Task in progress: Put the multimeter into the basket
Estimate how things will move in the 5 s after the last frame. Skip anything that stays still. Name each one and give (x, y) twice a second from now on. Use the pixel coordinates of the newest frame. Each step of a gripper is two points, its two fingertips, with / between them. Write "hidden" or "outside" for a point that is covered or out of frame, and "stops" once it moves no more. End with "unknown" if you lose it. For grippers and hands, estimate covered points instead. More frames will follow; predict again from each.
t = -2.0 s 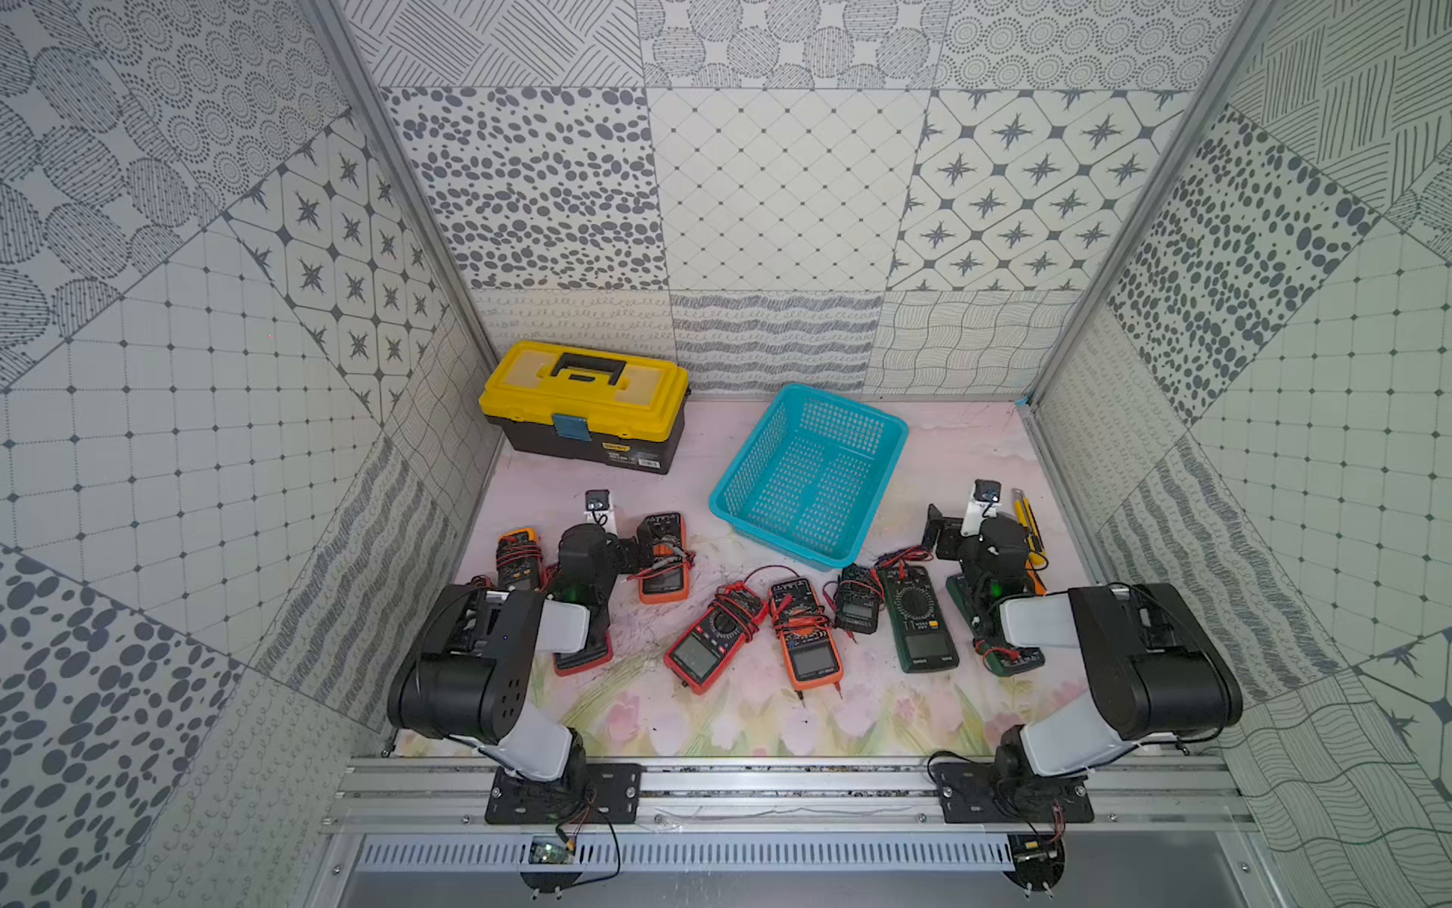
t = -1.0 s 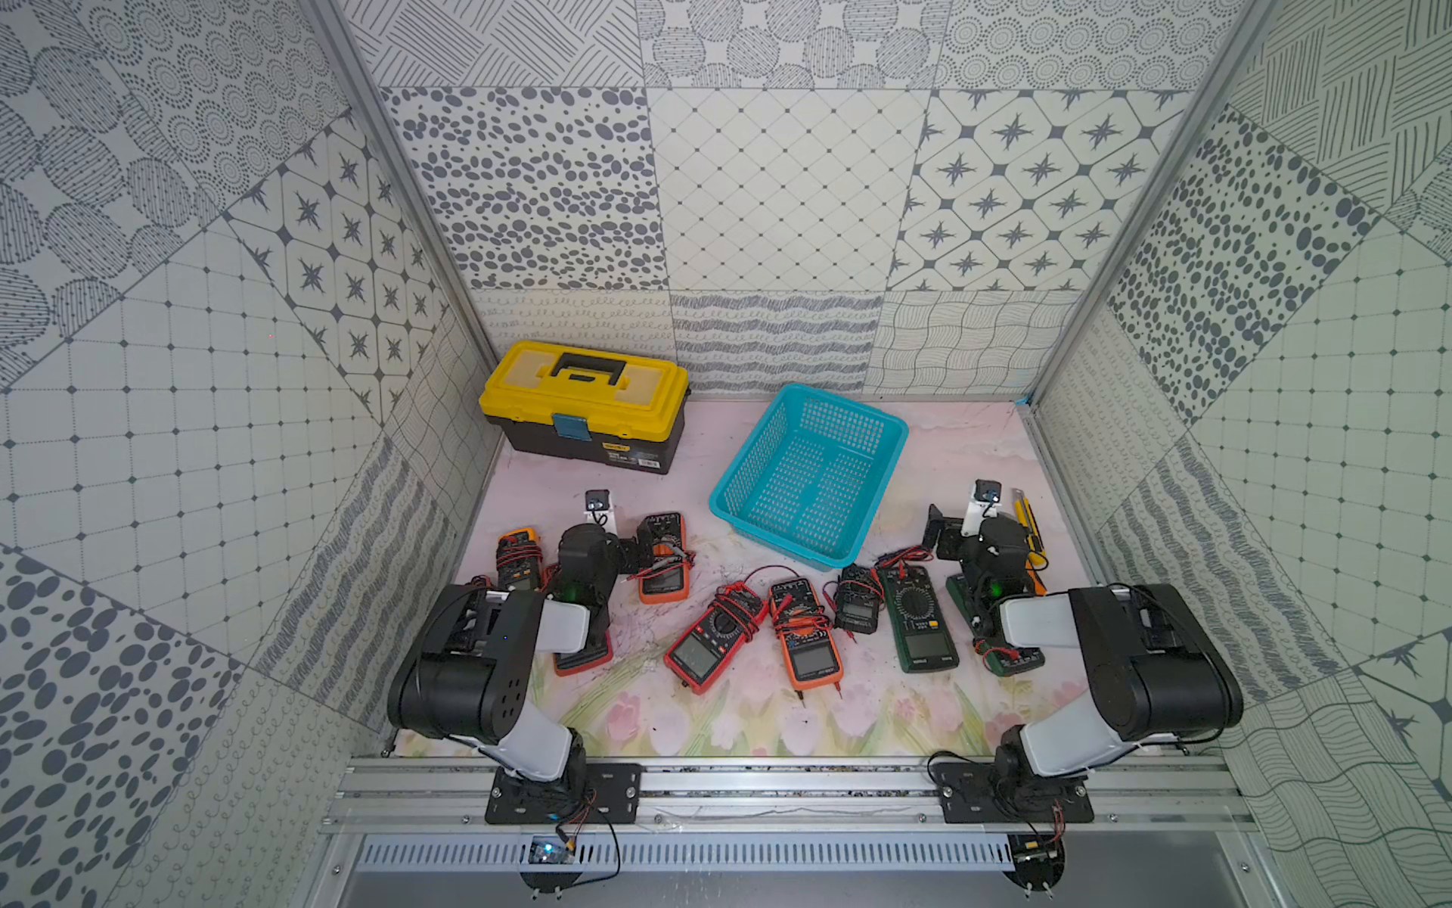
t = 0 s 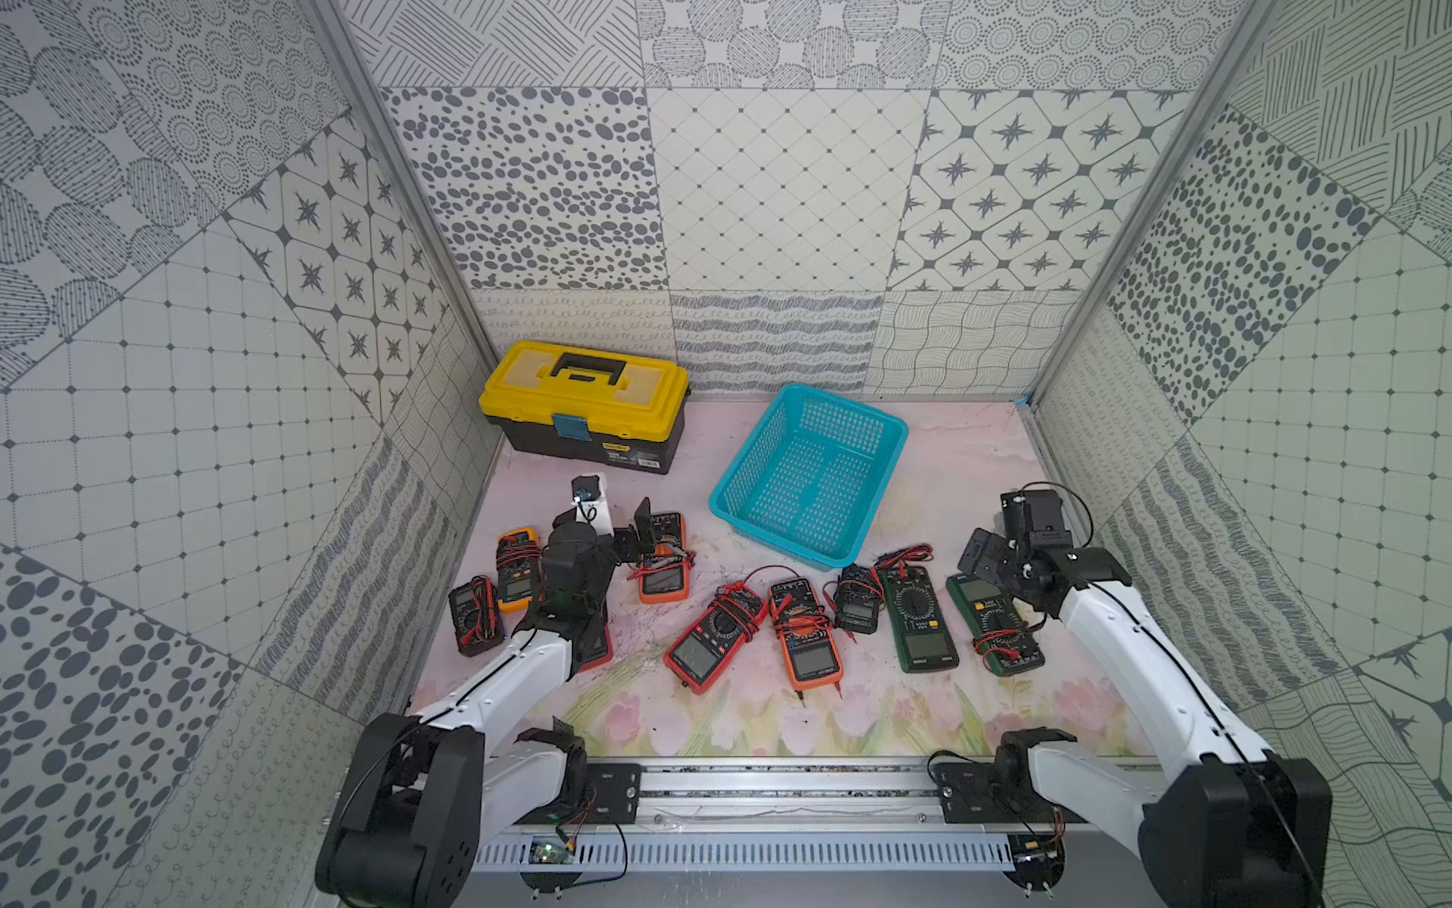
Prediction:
dark green multimeter wrapped in leads: (994, 620) (994, 620) (1003, 620) (1005, 615) (996, 608) (981, 575) (967, 542) (938, 501) (852, 432) (813, 456) (809, 486)
robot's right gripper: (976, 556)/(1034, 583) (964, 609)/(1023, 631) (973, 601)/(1031, 622) (975, 598)/(1029, 619) (963, 596)/(1016, 610) (929, 584)/(982, 594) (929, 583)/(979, 590) (926, 488)/(979, 486) (833, 413)/(882, 398) (778, 457)/(817, 432) (781, 499)/(814, 471)

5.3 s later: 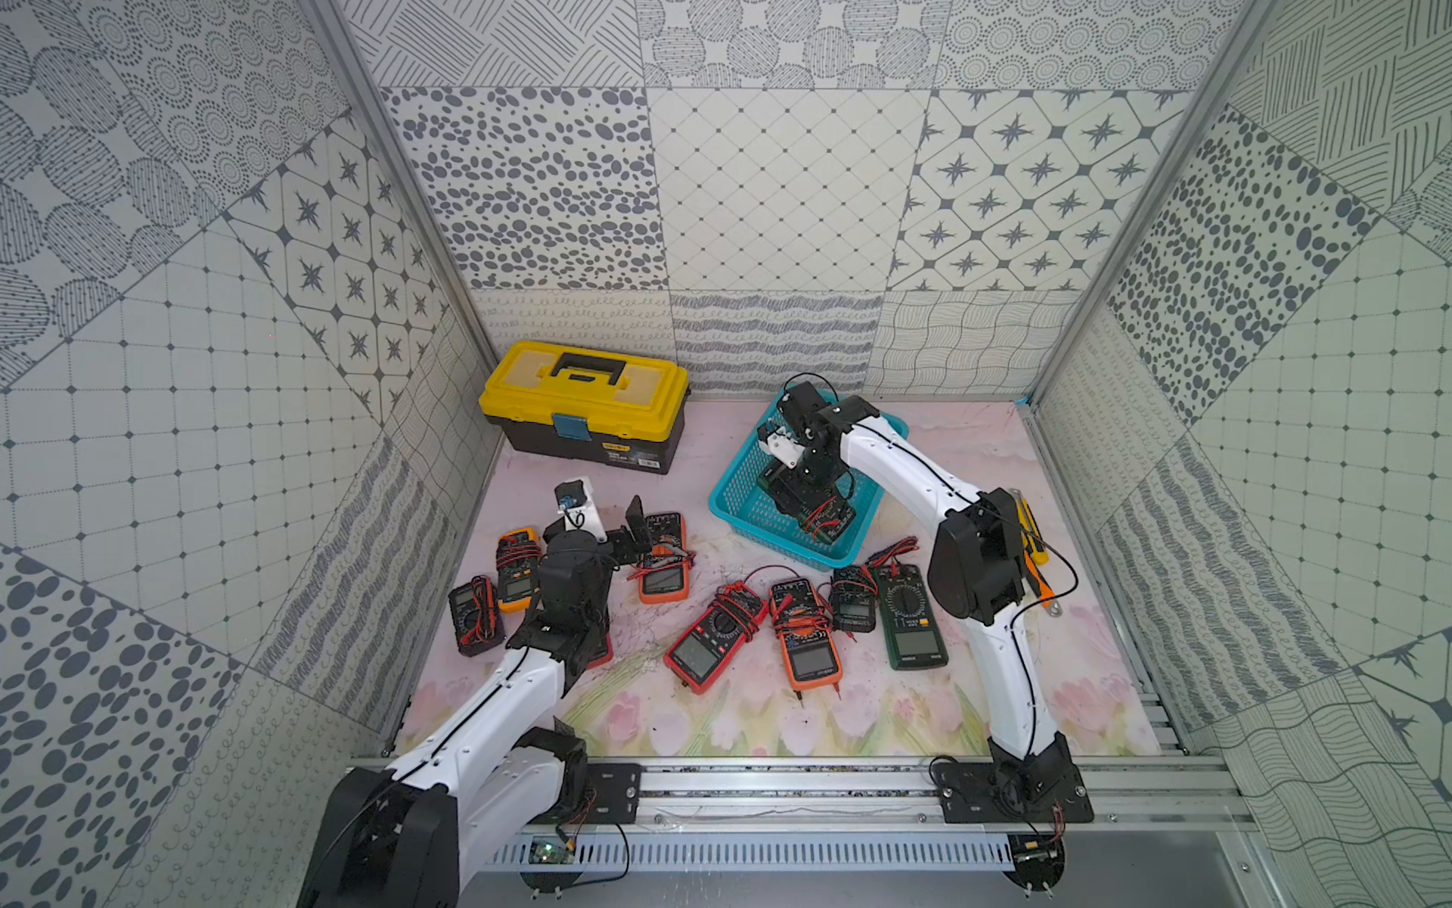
dark green multimeter wrapped in leads: (810, 504) (802, 521) (794, 530) stops
dark green multimeter with round dial: (907, 613) (907, 613) (907, 613) (907, 613) (907, 613) (907, 613) (907, 613) (907, 613) (917, 609) (943, 559) (900, 476)
robot's right gripper: (782, 510)/(813, 482) (778, 530)/(807, 501) (770, 545)/(796, 516) (766, 531)/(795, 500) (827, 493)/(876, 475) (892, 597)/(949, 592) (881, 621)/(936, 619) (881, 618)/(933, 620) (889, 614)/(936, 615) (918, 566)/(970, 567) (887, 472)/(935, 462)

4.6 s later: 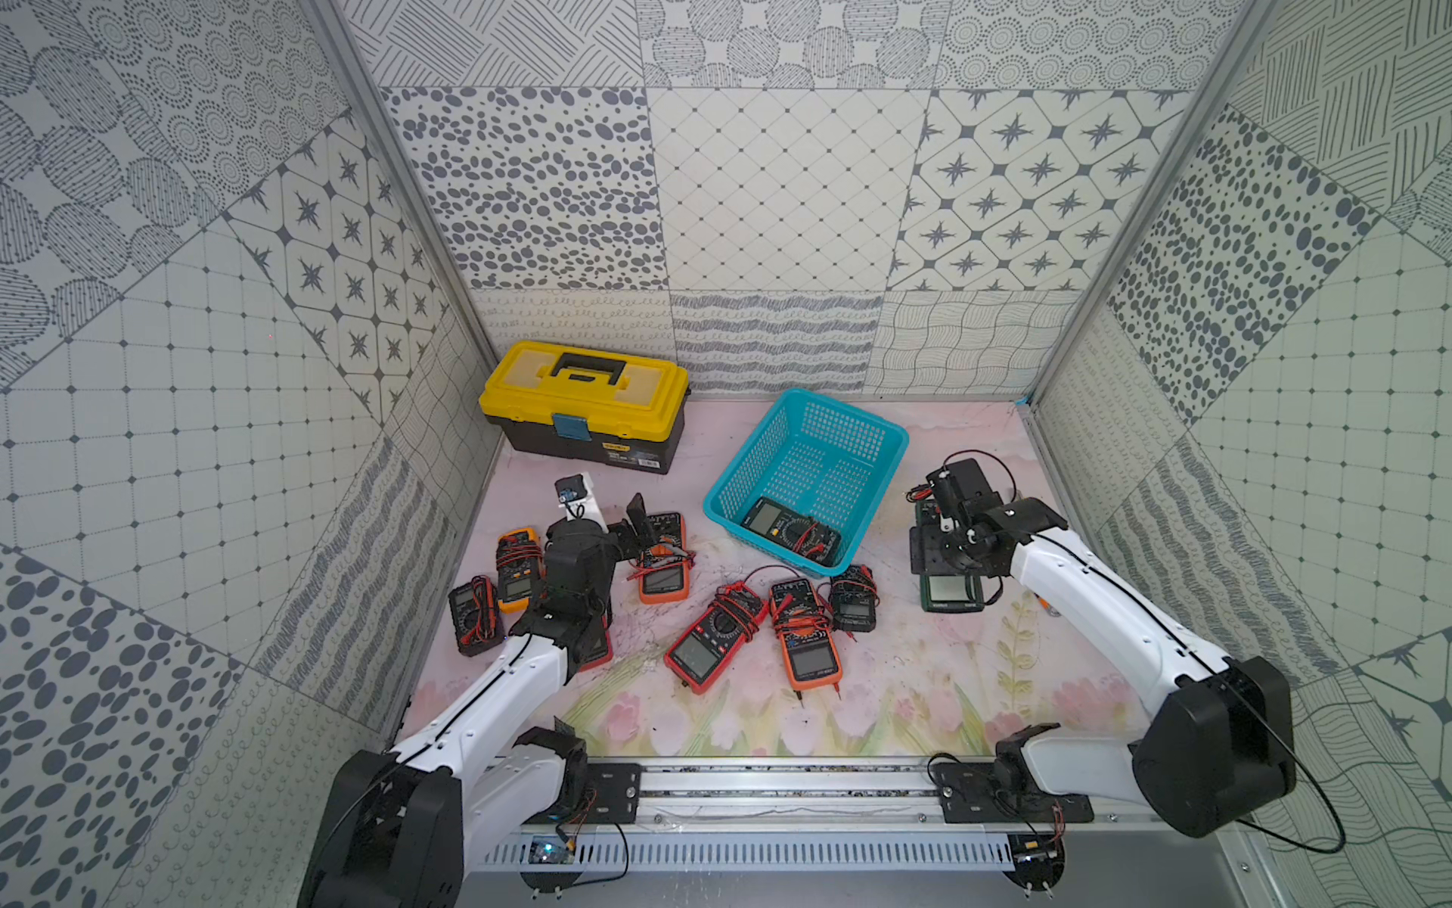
dark green multimeter with round dial: (946, 552) (893, 464) (836, 436) (812, 466) (816, 486) (814, 493) stops
robot's left gripper: (583, 508)/(637, 497) (585, 507)/(640, 496) (587, 508)/(641, 497) (584, 509)/(639, 497) (582, 509)/(637, 496) (581, 510)/(636, 497) (580, 513)/(635, 500) (579, 513)/(634, 500) (579, 511)/(634, 497) (579, 514)/(633, 498) (580, 552)/(633, 530)
robot's right gripper: (921, 557)/(973, 557) (878, 462)/(925, 450) (816, 449)/(849, 429) (794, 486)/(820, 457) (807, 501)/(830, 470) (804, 509)/(827, 479) (801, 514)/(824, 483) (796, 510)/(821, 476) (804, 480)/(843, 446) (823, 506)/(877, 494) (839, 510)/(896, 508)

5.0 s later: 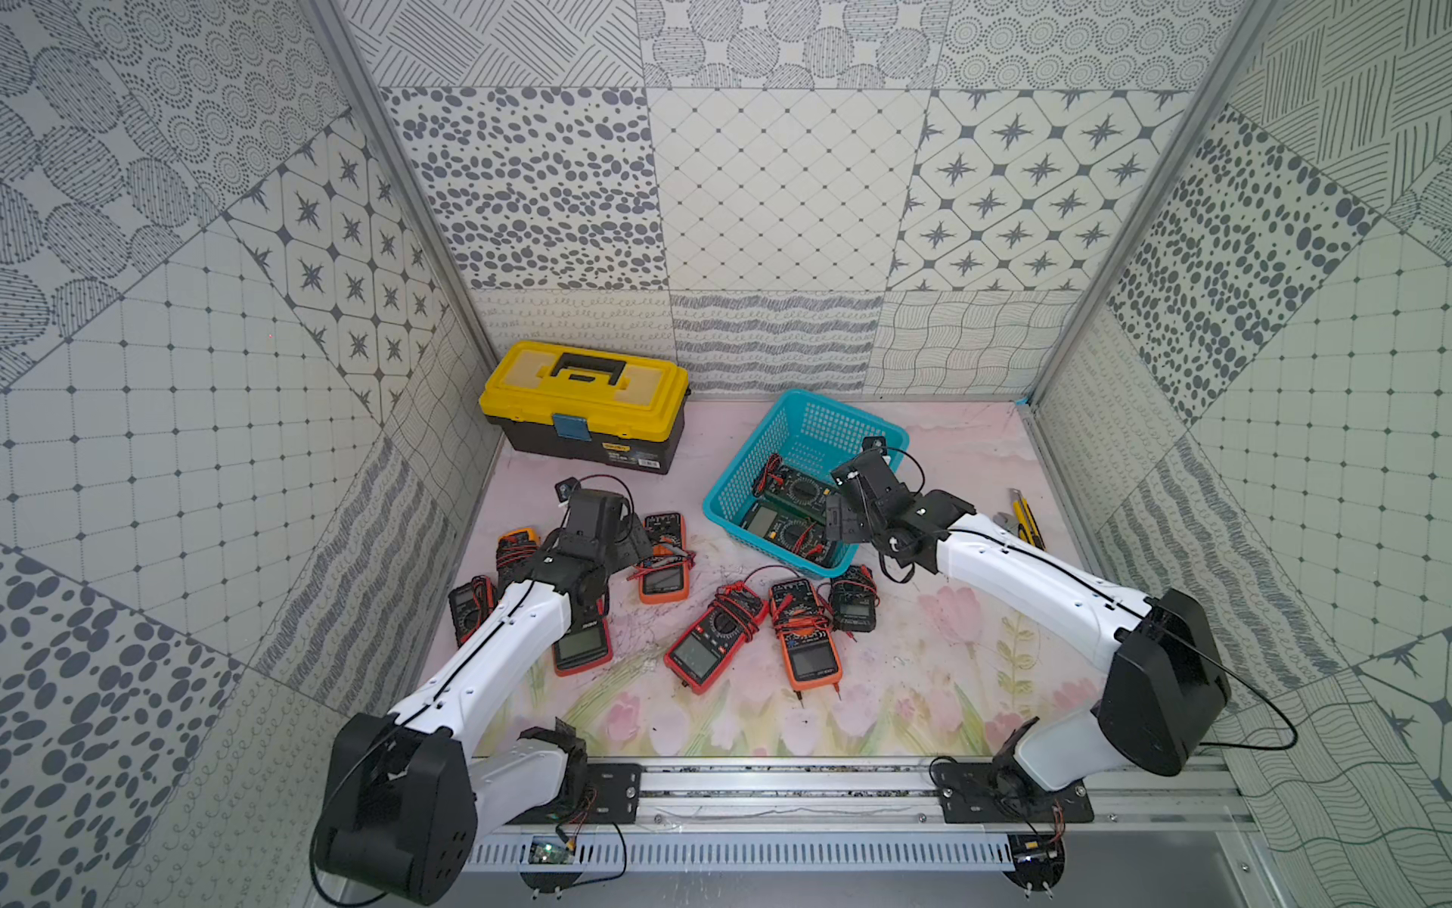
red and black multimeter: (578, 624) (578, 624) (578, 624) (578, 624) (578, 624) (578, 624) (580, 622) (589, 610) (596, 600) stops
robot's left gripper: (580, 552)/(633, 530) (549, 629)/(602, 599) (552, 642)/(603, 607) (554, 641)/(605, 608) (556, 645)/(608, 615) (556, 646)/(608, 618) (556, 646)/(609, 619) (565, 630)/(617, 601) (578, 606)/(627, 579) (581, 615)/(628, 591) (582, 620)/(631, 593)

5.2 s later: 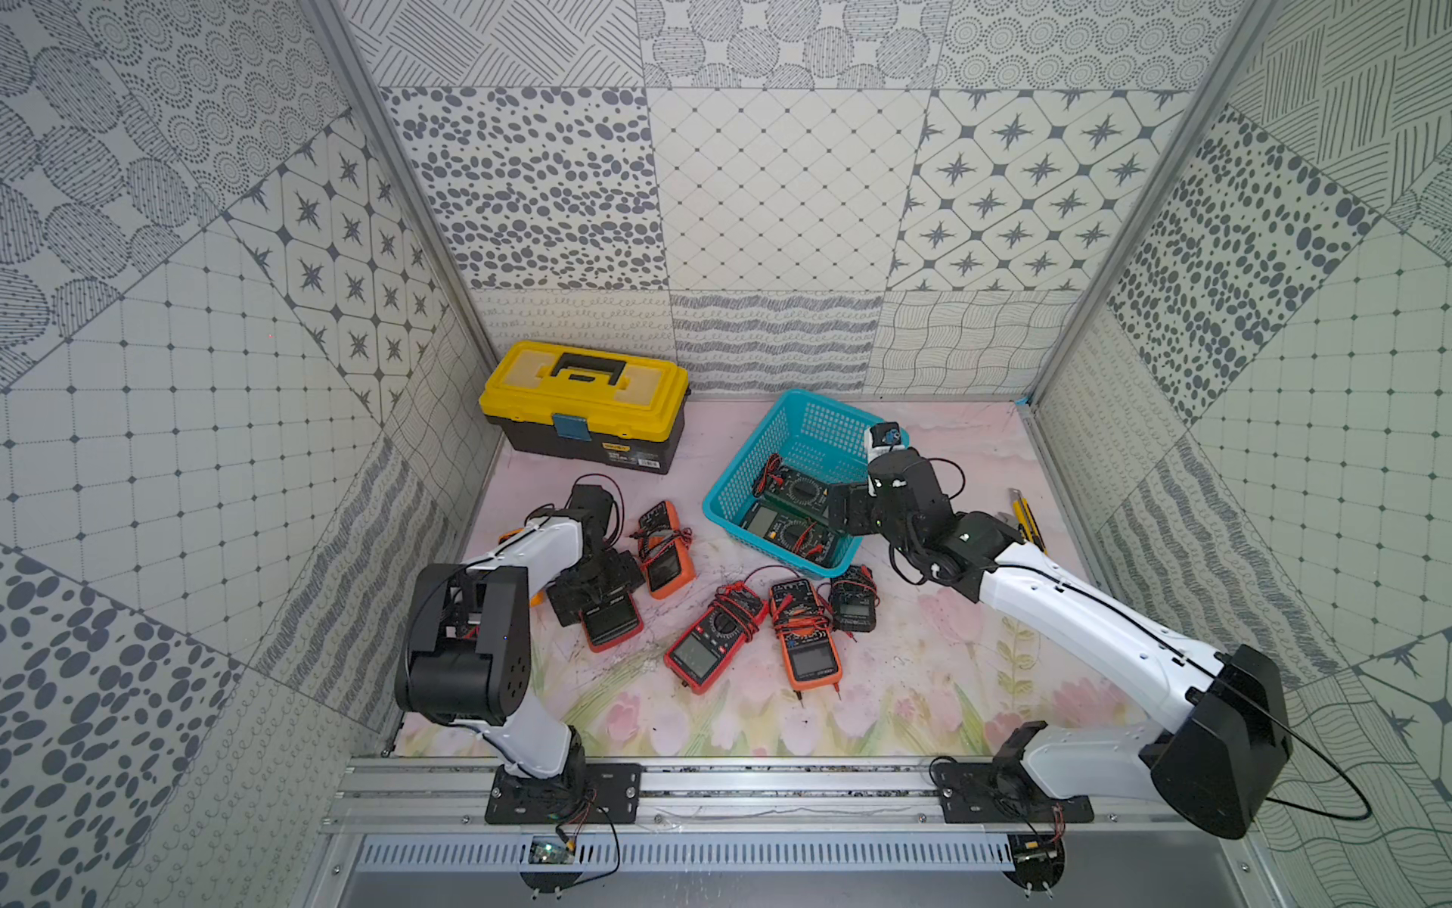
red and black multimeter: (601, 604) (596, 592) (615, 548) (670, 515) (724, 520) (767, 524) (768, 523) (770, 518) (774, 506) (783, 498) (801, 492)
robot's left gripper: (582, 621)/(632, 595) (573, 608)/(623, 581) (581, 562)/(635, 544) (664, 506)/(713, 522) (730, 504)/(761, 549) (742, 506)/(766, 556) (743, 507)/(767, 556) (736, 495)/(764, 543) (739, 479)/(771, 526) (749, 472)/(777, 520) (756, 471)/(778, 520)
robot's right gripper: (831, 490)/(888, 484) (831, 490)/(888, 484) (822, 471)/(873, 466) (821, 451)/(851, 458) (783, 466)/(804, 473) (767, 483)/(784, 489) (768, 494)/(779, 498) (767, 477)/(777, 482) (781, 456)/(790, 468) (797, 452)/(805, 465) (814, 456)/(822, 470)

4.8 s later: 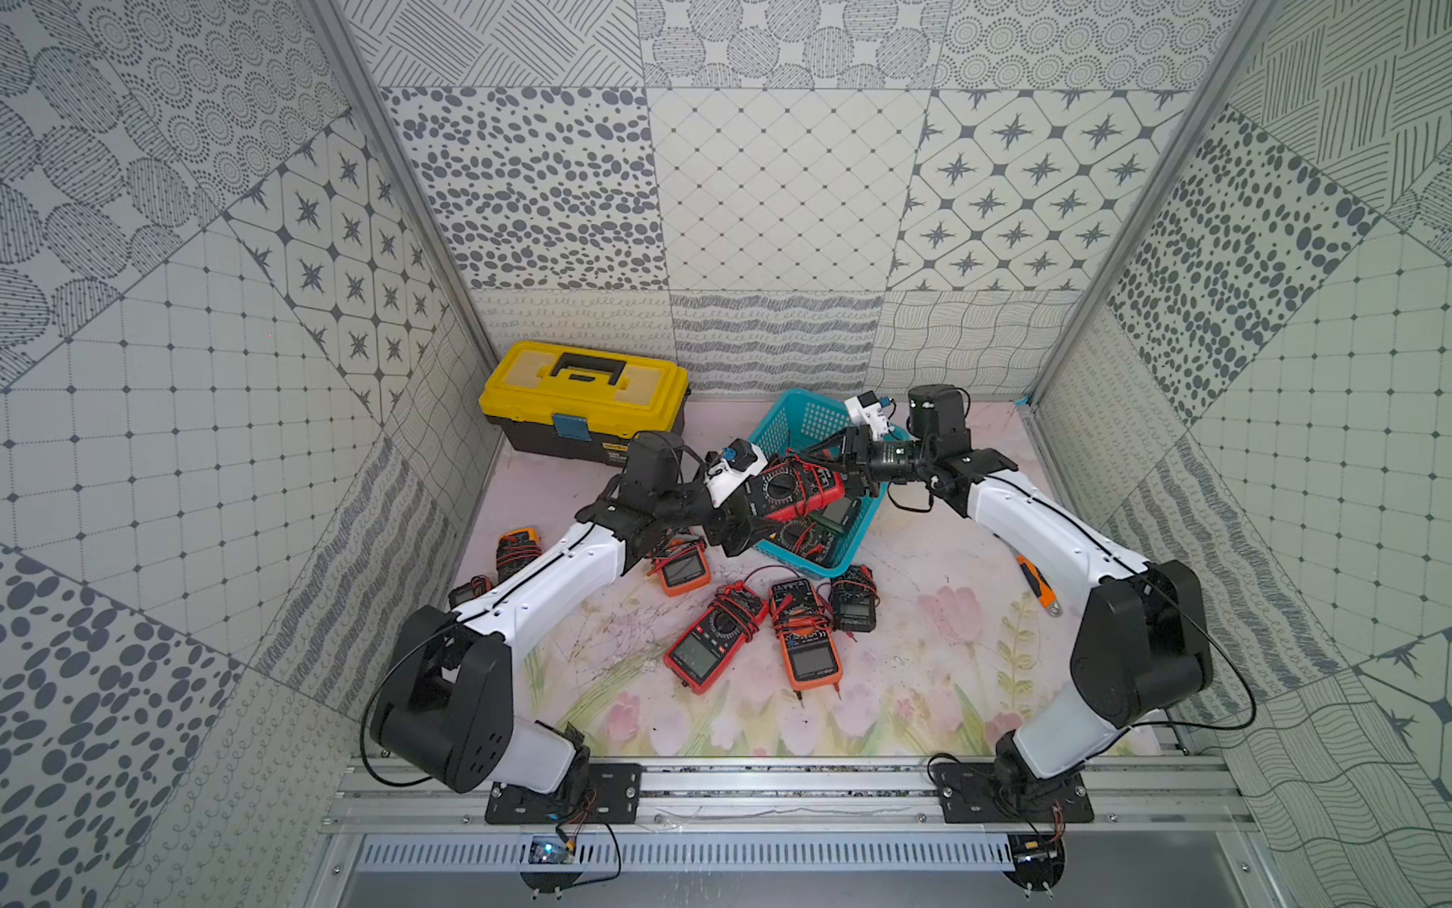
red and black multimeter: (789, 497) (818, 485) (837, 474) (842, 455) (842, 443) (838, 449) (834, 456) stops
robot's left gripper: (750, 472)/(775, 520) (757, 475)/(778, 524) (715, 471)/(749, 505) (693, 466)/(736, 489) (684, 475)/(730, 490) (683, 479)/(729, 491) (684, 485)/(729, 494) (683, 486)/(729, 494) (673, 483)/(721, 489) (647, 519)/(699, 515) (678, 602)/(732, 613)
robot's right gripper: (807, 456)/(815, 470) (820, 459)/(828, 473) (862, 443)/(872, 457) (867, 430)/(879, 444) (857, 414)/(871, 426) (841, 417)/(853, 431) (843, 429)/(866, 449) (850, 422)/(889, 441) (830, 434)/(867, 439) (847, 496)/(903, 497) (882, 521)/(941, 530)

